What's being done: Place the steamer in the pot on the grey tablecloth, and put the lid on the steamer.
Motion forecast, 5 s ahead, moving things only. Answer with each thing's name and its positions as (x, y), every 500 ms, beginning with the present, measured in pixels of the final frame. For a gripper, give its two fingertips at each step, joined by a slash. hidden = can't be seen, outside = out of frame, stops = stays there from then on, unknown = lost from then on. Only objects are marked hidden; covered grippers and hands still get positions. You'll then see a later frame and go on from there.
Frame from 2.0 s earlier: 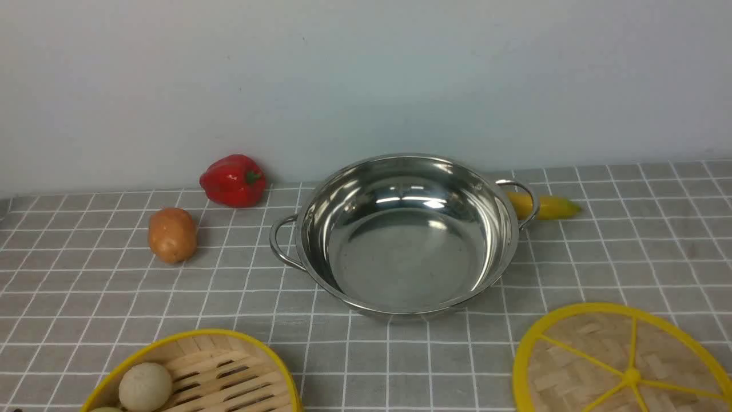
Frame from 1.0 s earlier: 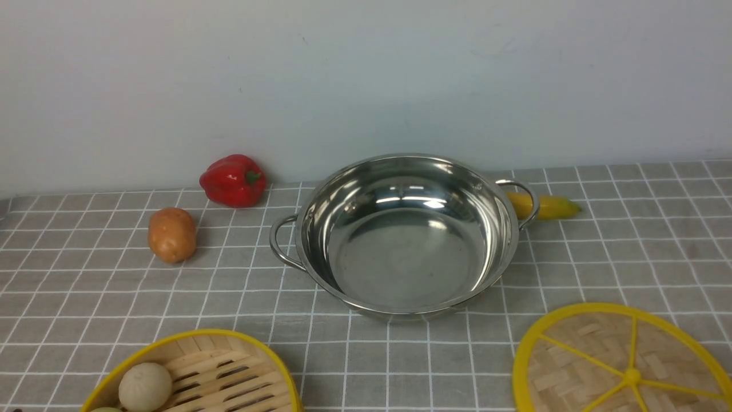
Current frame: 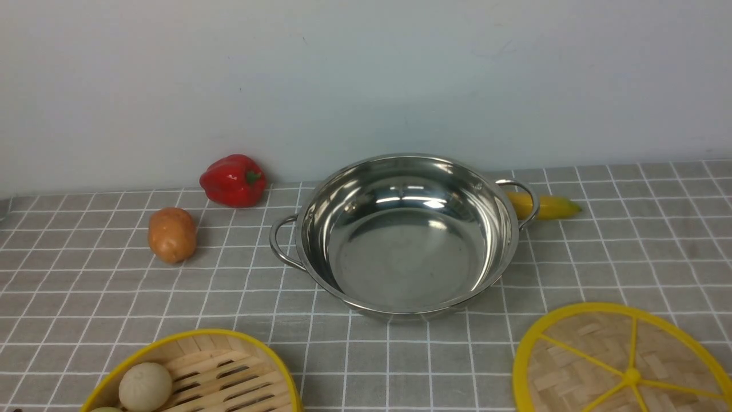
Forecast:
robot's left gripper: outside outside outside outside outside outside/(33, 371) outside outside outside (41, 399)/(70, 393) (174, 401)/outside

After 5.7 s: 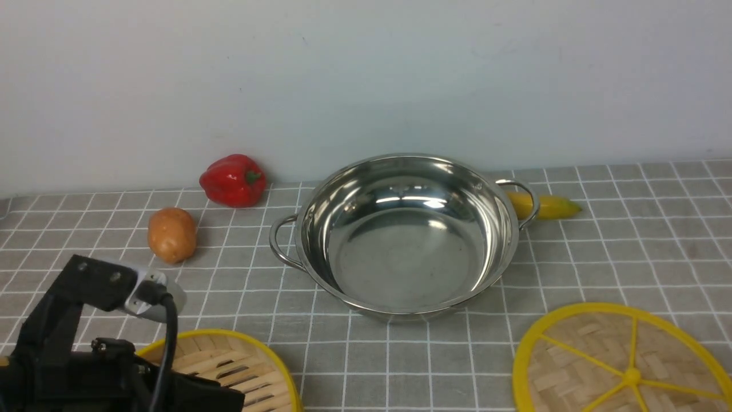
robot's left gripper: (217, 399)/(238, 410) outside outside outside outside outside outside outside outside outside outside

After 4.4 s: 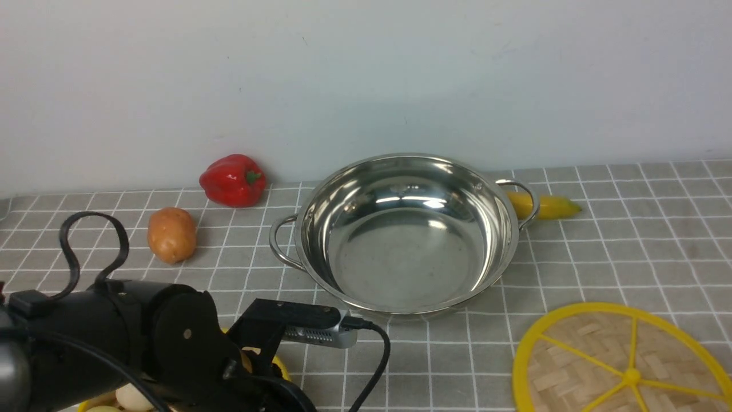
yellow-rimmed bamboo steamer with food: (190, 410) (190, 410) (192, 405) (223, 286) (288, 188) (378, 154) (404, 181) (409, 196) (412, 213) (411, 227) (406, 232)
robot's left gripper: outside outside outside (284, 299)/(289, 302) (332, 245)/(334, 250) (395, 224)/(396, 230) (406, 250)/(406, 255) (406, 259)/(406, 263) (419, 269)/(420, 274) (418, 287)/(419, 292) (414, 288)/(415, 295)

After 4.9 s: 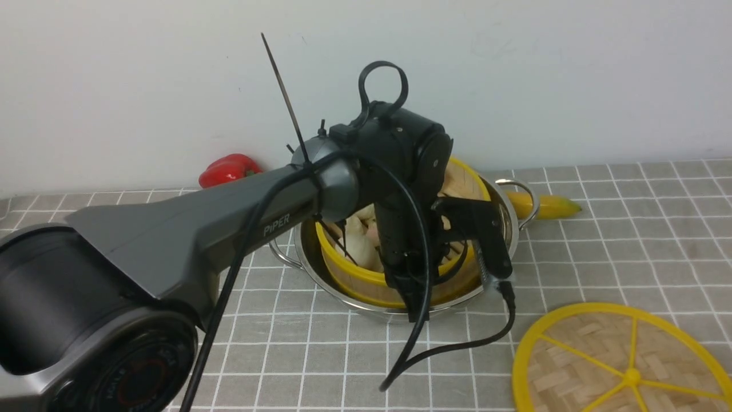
robot's left gripper: (415, 289)/(415, 294) (410, 269)/(414, 299) (397, 209)/(404, 251) (373, 124)/(391, 166) (372, 100)/(372, 100) (365, 93)/(365, 94) (172, 74)/(174, 76) (26, 331)/(33, 333) outside outside outside

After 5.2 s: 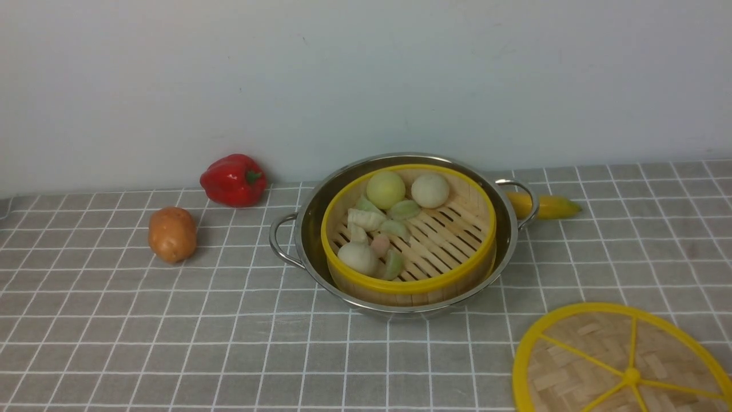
robot's right gripper: outside outside outside outside outside outside outside (722, 341)/outside (689, 358)/(712, 342) (649, 359)/(671, 346) (628, 365)/(649, 353)

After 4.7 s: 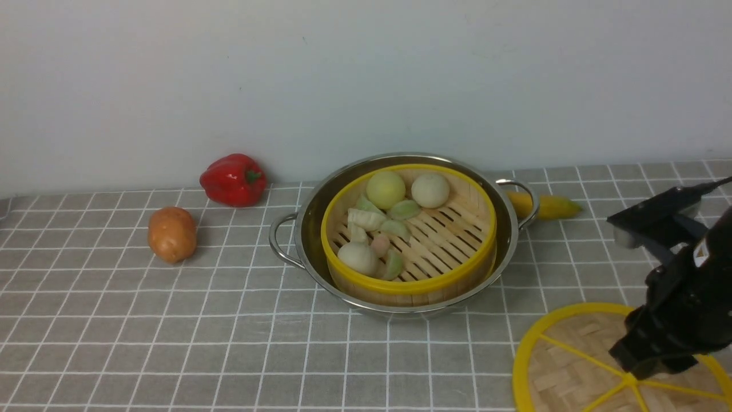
woven bamboo lid with yellow spokes: (628, 379) (628, 379) (630, 379) (591, 251) (504, 151) (431, 179) (423, 196) (417, 198) (407, 185) (405, 189) (412, 175)
robot's right gripper: (637, 366)/(658, 354) (627, 376)/(647, 365) (635, 385)/(647, 378) (652, 268)/(666, 260) (520, 128)/(531, 120) (434, 168)/(442, 158) (434, 184)/(441, 173) (427, 185)/(433, 174) (418, 175)/(423, 163) (419, 178)/(424, 166) (421, 172)/(426, 161)

